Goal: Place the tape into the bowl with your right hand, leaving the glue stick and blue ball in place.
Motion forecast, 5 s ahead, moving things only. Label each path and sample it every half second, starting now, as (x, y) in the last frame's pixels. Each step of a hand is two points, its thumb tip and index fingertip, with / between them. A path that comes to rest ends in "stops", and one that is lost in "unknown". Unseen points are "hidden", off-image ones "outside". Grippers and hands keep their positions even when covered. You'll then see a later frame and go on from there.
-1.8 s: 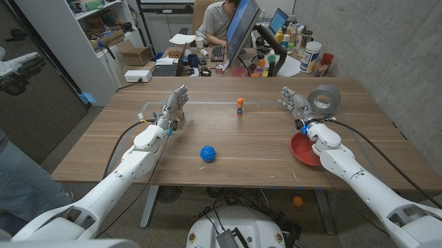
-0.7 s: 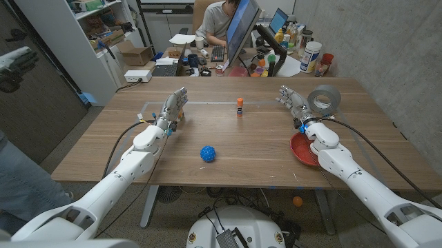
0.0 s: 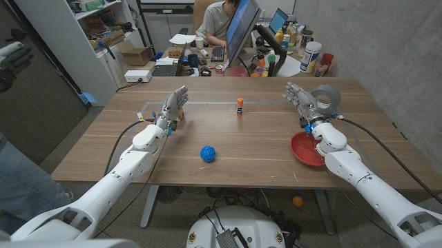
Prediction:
right robot hand: (282, 96)/(289, 83) (290, 92)/(295, 79) (297, 88)/(301, 75) (302, 83)/(307, 72) (305, 78)/(311, 68) (309, 77)/(315, 66) (312, 76)/(317, 65) (313, 78)/(318, 64) (314, 79)/(319, 66) (316, 81)/(320, 67) (318, 84)/(323, 70)
gloved human hand: (8, 54)/(22, 43) (5, 50)/(19, 38) (2, 45)/(16, 34) (1, 42)/(14, 31) (1, 41)/(14, 29) (3, 39)/(16, 27) (6, 41)/(22, 29) (12, 44)/(31, 32) (19, 48)/(40, 35) (28, 52)/(50, 39) (35, 55)/(58, 42)

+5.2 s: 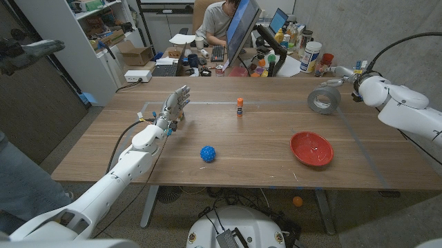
right robot hand: (318, 85)/(324, 71) (316, 88)/(326, 73) (316, 91)/(328, 77) (319, 95)/(329, 83) (320, 97)/(330, 87) (321, 98)/(329, 89) (322, 98)/(328, 91) (322, 98)/(327, 92) (322, 98)/(327, 92) (322, 94)/(328, 86) (323, 90)/(329, 83)
gloved human hand: (37, 56)/(61, 43) (47, 61)/(71, 49) (55, 66)/(79, 56) (62, 73)/(86, 64) (67, 79)/(88, 70) (70, 83)/(86, 76) (73, 88)/(85, 81) (74, 90)/(83, 83) (70, 83)/(79, 77) (67, 79)/(75, 74) (58, 75)/(66, 70)

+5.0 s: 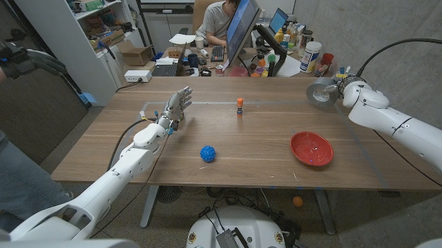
gray duct tape roll: (323, 92) (323, 89) (323, 86) (325, 85) (326, 89) (327, 93) (326, 94) (323, 96) (321, 100) (319, 107) (318, 113)
left robot hand: (182, 99)/(188, 87) (182, 99)/(189, 87) (182, 96)/(190, 84) (182, 95)/(190, 83) (183, 95)/(191, 82) (185, 94)/(193, 82) (185, 94)/(194, 82) stops
right robot hand: (323, 90)/(329, 83) (323, 88)/(329, 79) (323, 86)/(329, 76) (324, 87)/(331, 74) (325, 91)/(333, 77) (326, 95)/(333, 79) (324, 97)/(332, 80) (321, 99)/(329, 82) (319, 104)/(327, 86) (318, 111)/(326, 93) (317, 118)/(325, 99)
gloved human hand: (58, 75)/(66, 70) (43, 69)/(53, 64) (32, 66)/(41, 61) (21, 68)/(32, 62) (12, 69)/(21, 64) (4, 70)/(13, 66) outside outside outside outside outside

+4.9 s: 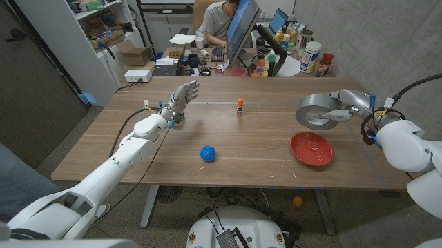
gray duct tape roll: (318, 112) (318, 118) (315, 125) (312, 132) (311, 137) (311, 140) (312, 141) (313, 143) stops
right robot hand: (317, 116)/(325, 98) (316, 122)/(325, 103) (314, 129)/(322, 111) (312, 135)/(320, 118) (311, 140)/(320, 123) (310, 143)/(319, 126) (310, 144)/(319, 128) (312, 146)/(320, 129) stops

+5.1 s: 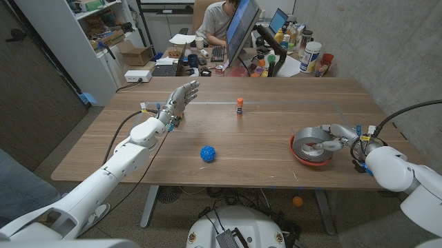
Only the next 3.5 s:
left robot hand: (186, 93)/(195, 81) (186, 93)/(195, 81) (186, 93)/(195, 81) (187, 93)/(196, 81) (187, 94)/(196, 82) (186, 94)/(195, 82) (183, 94)/(193, 82) (177, 93)/(187, 80)
right robot hand: (313, 147)/(316, 128) (311, 147)/(313, 128) (310, 146)/(309, 127) (311, 145)/(309, 126) (312, 142)/(310, 122) (313, 134)/(311, 115) (314, 122)/(312, 105) (309, 109)/(308, 94)

